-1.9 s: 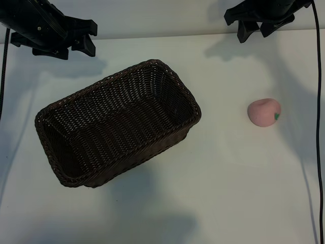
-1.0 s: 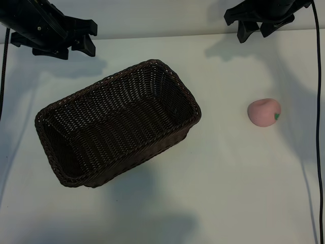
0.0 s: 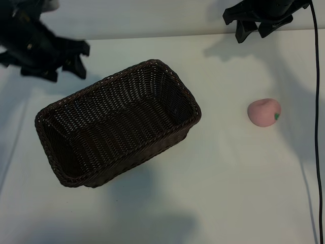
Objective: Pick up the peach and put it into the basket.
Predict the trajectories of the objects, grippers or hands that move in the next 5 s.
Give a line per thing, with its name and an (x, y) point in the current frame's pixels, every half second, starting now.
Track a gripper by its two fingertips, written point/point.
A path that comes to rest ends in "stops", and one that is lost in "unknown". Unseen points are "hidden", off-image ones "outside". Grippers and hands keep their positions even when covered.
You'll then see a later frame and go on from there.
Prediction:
dark brown wicker basket: (118, 124) (118, 124) (118, 124) (119, 124) (125, 126) (130, 128) (133, 135) (135, 131) (141, 102) (146, 97) (150, 95)
robot's left gripper: (59, 75)/(83, 72) (22, 125)/(50, 117) (23, 149)/(50, 138) (41, 147)/(65, 135) (64, 156)/(85, 144) (69, 151)/(85, 142) (69, 146)/(84, 139) (74, 124)/(86, 118) (81, 93)/(93, 87) (93, 95)/(103, 88) (96, 96)/(107, 90)

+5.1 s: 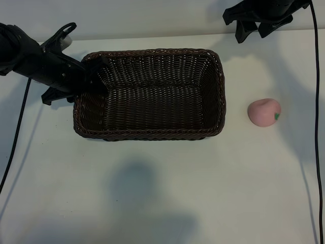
pink peach: (264, 112) (264, 112) (264, 112) (264, 112) (264, 112) (264, 112) (264, 112) (255, 90) (247, 68) (230, 56) (179, 86)
robot's left gripper: (96, 96)/(107, 90) (92, 99)/(112, 87) (61, 71)/(84, 63) (50, 53)/(76, 50) (53, 52)/(79, 48) (60, 48)/(85, 42) stops
robot's right gripper: (239, 39)/(260, 34) (239, 39)/(260, 34) (239, 39)/(260, 34) (239, 38)/(260, 35) (267, 23)/(290, 18) (285, 78)/(307, 75) (273, 98)/(293, 97) (271, 112)/(276, 112) (273, 71)/(275, 71) (229, 49)/(231, 49) (180, 79)/(182, 79)

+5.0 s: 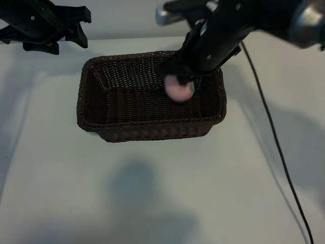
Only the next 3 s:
pink peach: (179, 86) (178, 100) (182, 109) stops
robot's right gripper: (180, 79)/(182, 79) (176, 96)/(181, 94) (167, 87)/(187, 79) (193, 38)/(213, 29) (242, 17)/(263, 12) (235, 35)/(255, 30) (235, 35)/(255, 30)

